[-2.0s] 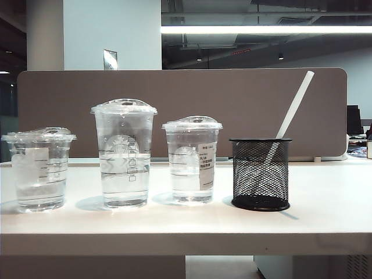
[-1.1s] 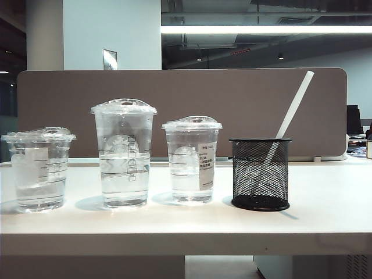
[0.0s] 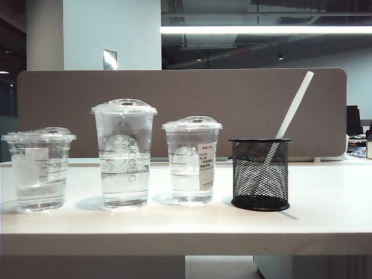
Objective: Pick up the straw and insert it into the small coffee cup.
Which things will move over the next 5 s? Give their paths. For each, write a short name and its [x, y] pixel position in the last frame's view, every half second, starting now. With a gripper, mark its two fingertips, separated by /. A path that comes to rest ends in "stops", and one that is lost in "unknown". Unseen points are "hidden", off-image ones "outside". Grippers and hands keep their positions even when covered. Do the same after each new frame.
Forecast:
white straw: [279, 138] [279, 138] [279, 138] [279, 138] [279, 138] [279, 138] [279, 138] [277, 138] [271, 136] [265, 119] [263, 71]
robot's right gripper: outside outside outside outside [360, 88]/[371, 96] [342, 93]/[357, 100] [313, 110]/[330, 117] [273, 107]/[289, 114] [274, 111]/[280, 113] [265, 101]/[268, 101] [260, 67]/[262, 67]

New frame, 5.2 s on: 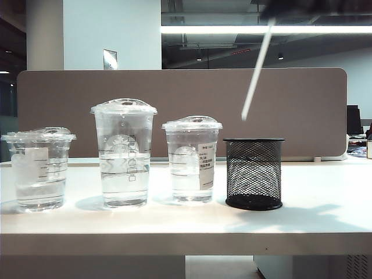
white straw: [263, 51] [164, 0] [102, 21] [71, 50] [62, 87] [51, 127] [51, 136] stops
robot's right gripper: [258, 20]/[261, 20] outside outside [71, 8]/[75, 10] [67, 26]/[70, 27] [46, 29]/[76, 39] outside outside outside outside [330, 22]/[330, 23]

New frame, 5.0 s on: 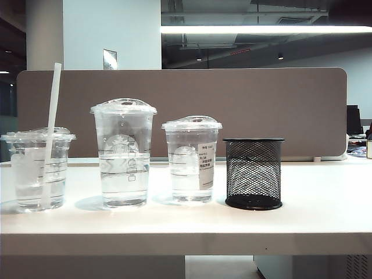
robot's right gripper: [330, 27]/[330, 28] [332, 109]/[332, 109] [337, 129]/[338, 130] [337, 129]/[338, 130] [337, 130]/[338, 130] [337, 130]/[338, 130] [354, 131]/[355, 131] outside outside outside outside

